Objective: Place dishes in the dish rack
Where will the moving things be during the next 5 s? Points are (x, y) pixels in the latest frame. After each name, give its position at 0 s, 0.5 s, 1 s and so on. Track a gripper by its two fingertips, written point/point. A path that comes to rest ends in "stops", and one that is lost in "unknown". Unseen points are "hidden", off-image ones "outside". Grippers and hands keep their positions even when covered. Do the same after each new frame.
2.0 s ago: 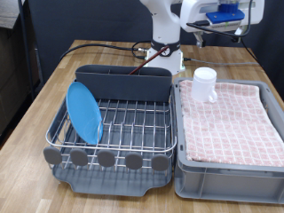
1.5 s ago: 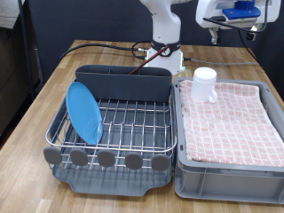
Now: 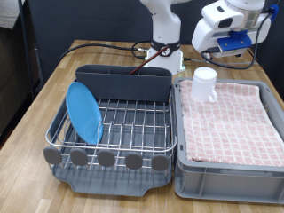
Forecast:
white mug: (205, 85) (205, 85) (205, 85) (205, 85) (205, 85) hidden hidden hidden hidden (209, 74) (207, 71)
gripper: (209, 61)/(234, 56) (210, 65)/(235, 61) (211, 74)/(235, 69) (208, 85)/(231, 80) (206, 92)/(230, 87) (205, 95)/(229, 90) (206, 96)/(223, 93) (213, 95)/(216, 95) (217, 93)/(219, 92) (215, 84)/(218, 84) (212, 79)/(214, 79)

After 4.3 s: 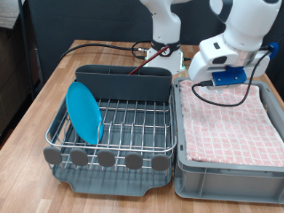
white mug: (210, 76) (207, 71) (201, 73) (194, 79) (192, 85) (188, 88) (183, 92) (178, 103) (175, 113) (173, 120) (171, 127)
gripper: (218, 88)/(220, 88) (212, 79)/(215, 79) (209, 80)/(212, 80) (194, 87)/(197, 88) (194, 90)/(197, 91) (189, 94)/(192, 95) (184, 96)/(187, 97) (179, 108)/(183, 109) (174, 121)/(178, 121) (172, 127)/(176, 128) (172, 134)/(175, 135)

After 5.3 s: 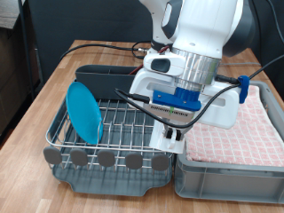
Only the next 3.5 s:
white mug: (170, 132) (169, 124) (169, 129) (168, 139) (166, 148) (166, 158) (163, 173) (162, 173)
gripper: (170, 138)/(174, 139) (169, 131)/(173, 131) (170, 136)/(173, 137) (168, 145)/(172, 145) (168, 156)/(171, 156) (167, 162)/(171, 162) (158, 162)/(169, 164) (146, 155)/(181, 160)

